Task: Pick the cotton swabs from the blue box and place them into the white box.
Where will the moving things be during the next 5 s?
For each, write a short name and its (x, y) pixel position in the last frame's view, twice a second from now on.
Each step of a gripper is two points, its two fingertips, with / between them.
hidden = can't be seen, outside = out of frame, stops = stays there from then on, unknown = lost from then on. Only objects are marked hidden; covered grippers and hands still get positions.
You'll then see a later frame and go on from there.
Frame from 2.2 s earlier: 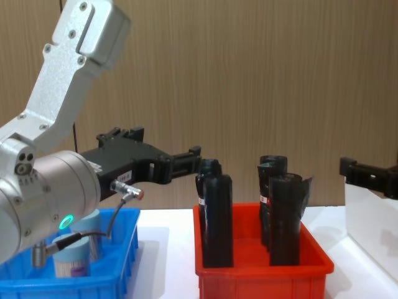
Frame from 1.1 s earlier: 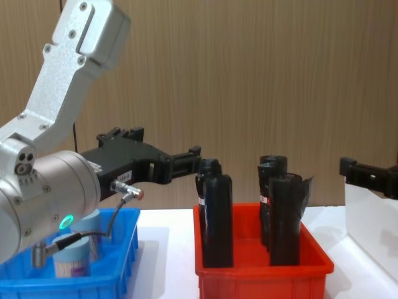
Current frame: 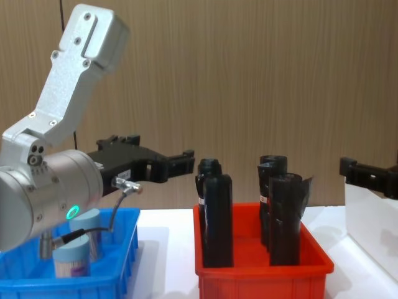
cotton swab jar with blue lid: (72, 262) (72, 262) (72, 262) (72, 262) (72, 262) (72, 262) (72, 262) (74, 250) (77, 237) (80, 223) (104, 190)
left gripper: (136, 143)/(191, 161) (116, 160)/(168, 172) (96, 177)/(145, 183) (76, 194)/(122, 194) (66, 208)/(112, 208) (59, 224)/(103, 226) (59, 238)/(103, 240) (62, 231)/(103, 234) (65, 220)/(102, 224) (68, 209)/(101, 213) (95, 177)/(123, 180)

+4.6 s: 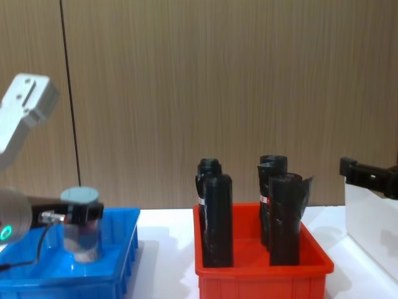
cotton swab jar with blue lid: (81, 220) (110, 183) (140, 162) (172, 151) (195, 145) (201, 145) stops
left gripper: (69, 207)/(101, 211) (101, 169)/(128, 173) (135, 147)/(157, 150) (171, 134)/(188, 136) (196, 126)/(209, 128) (203, 126)/(216, 128) stops
right gripper: (343, 166)/(397, 154) (343, 166)/(397, 154) (343, 166)/(397, 154) (343, 166)/(397, 154) (344, 166)/(397, 154) (343, 169)/(396, 156) (333, 176)/(383, 162) (315, 184)/(359, 170) (296, 180)/(337, 168) (277, 178)/(317, 166) (255, 179)/(294, 169)

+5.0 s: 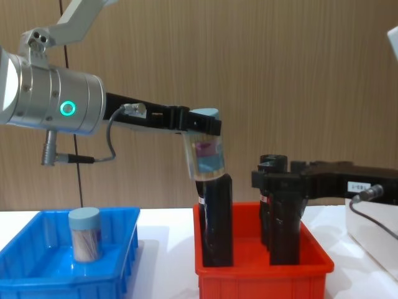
right gripper: (255, 179)/(294, 169) (238, 180)/(276, 170) (222, 179)/(259, 169) (208, 173)/(247, 165) (197, 170)/(235, 164) (188, 172)/(226, 166) (187, 173)/(219, 167) (186, 173)/(214, 168) (186, 172)/(213, 168) (188, 171)/(215, 167) (190, 170)/(217, 166)

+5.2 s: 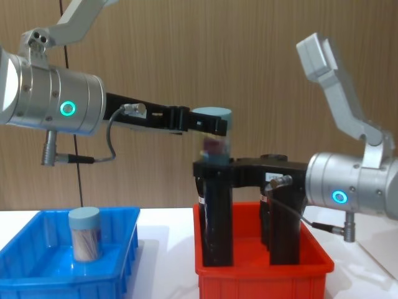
cotton swab jar with blue lid: (211, 143) (245, 140) (275, 126) (309, 114) (332, 111) hidden hidden hidden hidden hidden hidden
right gripper: (195, 169)/(223, 165) (229, 164)/(256, 161) (259, 149)/(285, 146) (292, 138)/(319, 135) (315, 134)/(343, 131) outside outside outside outside outside outside

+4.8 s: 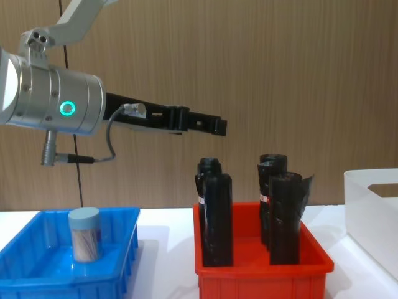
left gripper: (199, 126)/(224, 128) (199, 126)/(224, 128) (193, 128)/(221, 132) (165, 137)/(210, 149) (148, 138)/(202, 158) (141, 136)/(198, 159) stops
right gripper: outside outside outside (383, 146)/(397, 137) (358, 159)/(397, 148) (345, 166)/(397, 154) (341, 169)/(395, 157) (338, 172)/(391, 161) (332, 174)/(384, 165) (317, 176)/(362, 171) (299, 180)/(339, 177)

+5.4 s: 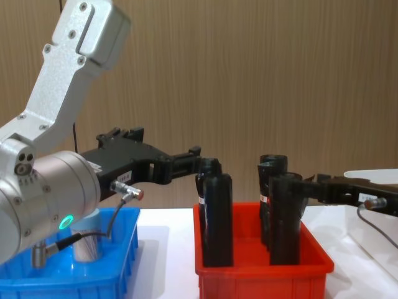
black garbage bag roll: (286, 222) (285, 222) (284, 222) (285, 222) (285, 222) (285, 222) (285, 219) (287, 193) (299, 149) (342, 105) (396, 100)
right gripper: (282, 186)/(320, 181) (270, 190)/(307, 186) (265, 194)/(300, 189) (268, 192)/(303, 189) (267, 191)/(300, 187) (262, 188)/(292, 186) (263, 185)/(285, 182) (266, 155)/(286, 153) (276, 107)/(298, 106) (320, 61)/(344, 62) (379, 54)/(397, 55)

